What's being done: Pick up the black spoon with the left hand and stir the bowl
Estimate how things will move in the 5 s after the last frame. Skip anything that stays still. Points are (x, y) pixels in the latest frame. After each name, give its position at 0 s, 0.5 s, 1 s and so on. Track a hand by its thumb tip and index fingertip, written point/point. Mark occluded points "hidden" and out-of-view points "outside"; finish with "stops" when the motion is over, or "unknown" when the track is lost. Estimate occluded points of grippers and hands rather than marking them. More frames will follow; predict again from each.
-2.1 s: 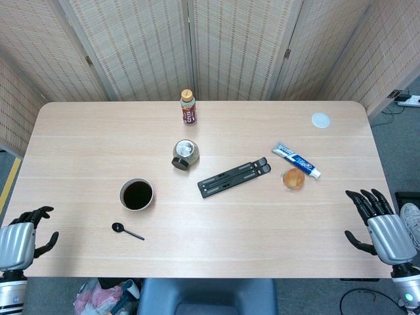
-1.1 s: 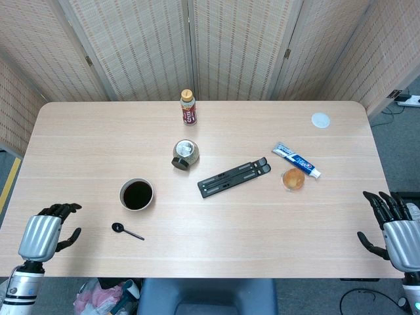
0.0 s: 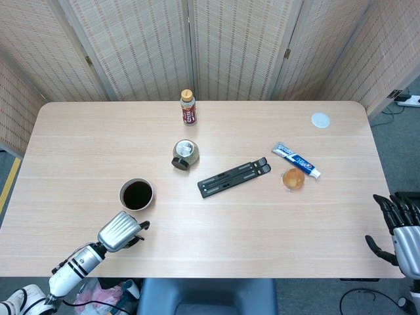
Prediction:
black spoon: (127, 232) (127, 232) (127, 232) (127, 232) (127, 232) (127, 232) (127, 231) (129, 229) (127, 229) (128, 222) (135, 203)
left robot hand: (139, 238)/(148, 228) (137, 240)/(145, 231) (138, 241)/(146, 232) (138, 239)/(145, 232) (138, 237)/(142, 232) (138, 236)/(142, 232) (140, 237)/(144, 232) (140, 237)/(144, 233) (137, 237)/(141, 231) (138, 227)/(140, 222) (146, 207)/(147, 201)
right robot hand: (366, 236)/(373, 195) (366, 236)/(373, 196) (368, 237)/(376, 196) (370, 237)/(377, 196) (371, 238)/(378, 196) (372, 238)/(380, 198) stops

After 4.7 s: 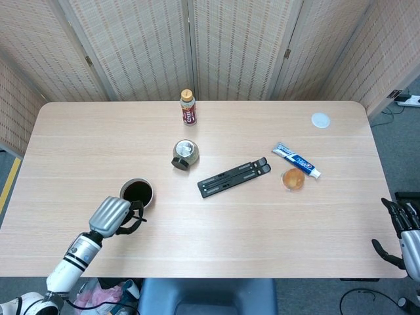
black spoon: (129, 215) (138, 195) (136, 195) (136, 196) (138, 197) (135, 197) (141, 198) (136, 196) (139, 196) stops
left robot hand: (140, 221)/(141, 215) (150, 198)/(152, 192) (146, 197)/(147, 191) (146, 198)/(147, 193) (150, 200)/(151, 194) (146, 199)/(147, 193) (152, 200)/(154, 194) (147, 197)/(148, 191) (151, 197)/(152, 191) stops
right robot hand: (373, 240)/(381, 198) (375, 241)/(384, 199) (375, 241)/(384, 200) (376, 242)/(386, 201) stops

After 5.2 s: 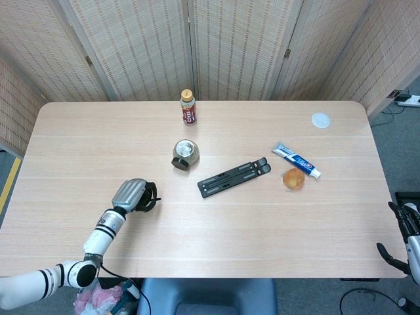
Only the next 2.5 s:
left robot hand: (154, 202)/(156, 196) (150, 194)/(152, 188) (147, 201)/(148, 195) (152, 194)/(153, 188) (148, 195)/(151, 172) (122, 192)/(119, 158)

